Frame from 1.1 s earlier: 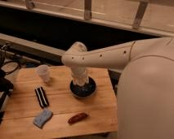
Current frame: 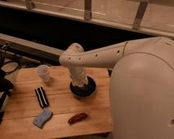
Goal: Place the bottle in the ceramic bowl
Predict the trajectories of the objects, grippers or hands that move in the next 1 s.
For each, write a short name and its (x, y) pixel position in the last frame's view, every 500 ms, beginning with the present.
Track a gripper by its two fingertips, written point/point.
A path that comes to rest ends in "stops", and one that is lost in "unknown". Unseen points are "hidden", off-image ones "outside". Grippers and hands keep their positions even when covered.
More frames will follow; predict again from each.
small clear bottle with label: (80, 82) (80, 85) (80, 90)
robot's right gripper: (73, 85)/(88, 83) (70, 85)/(90, 82) (69, 86)/(90, 82)

